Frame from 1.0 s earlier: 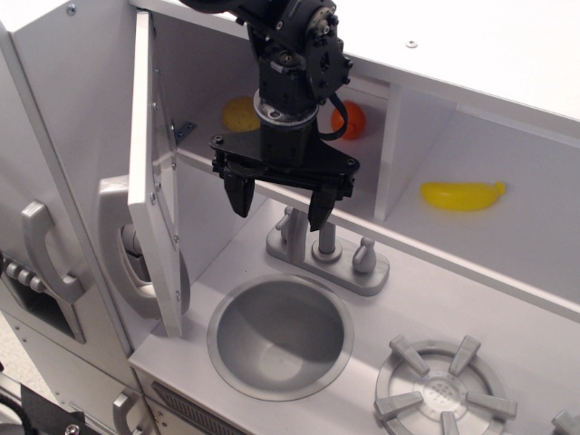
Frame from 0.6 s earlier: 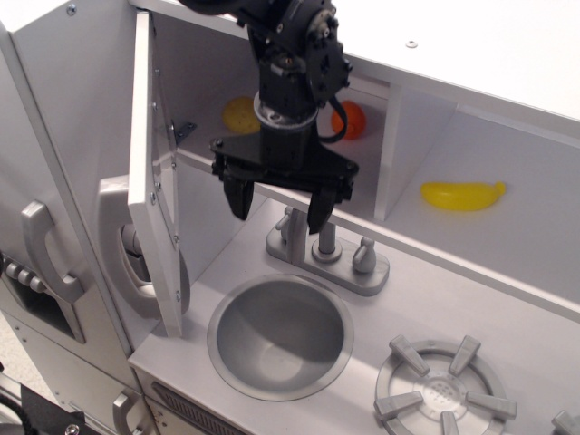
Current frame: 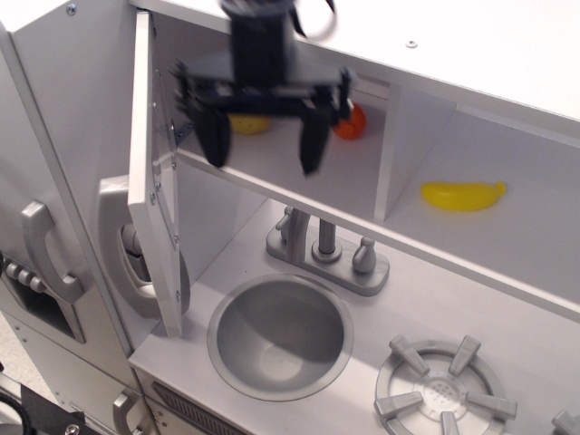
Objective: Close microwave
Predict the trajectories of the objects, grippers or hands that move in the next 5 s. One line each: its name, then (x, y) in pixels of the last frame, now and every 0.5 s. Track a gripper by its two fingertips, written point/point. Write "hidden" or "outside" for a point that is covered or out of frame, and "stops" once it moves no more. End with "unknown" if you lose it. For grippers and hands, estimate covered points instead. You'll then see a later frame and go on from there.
white microwave door with gray handle: (152, 177) (152, 177) (152, 177) (159, 176) (196, 170) (235, 151) (250, 140) (252, 139) (260, 131) (263, 127) (269, 119)
black two-finger gripper: (217, 167)/(309, 174) (159, 145)/(250, 149) (100, 123)/(191, 124) (119, 158)/(206, 156) (178, 167)/(266, 163) (221, 171)/(312, 169) (227, 204)/(324, 209) (195, 249)/(281, 261) (193, 227)/(268, 235) (210, 196)/(283, 199) (222, 180)/(294, 181)

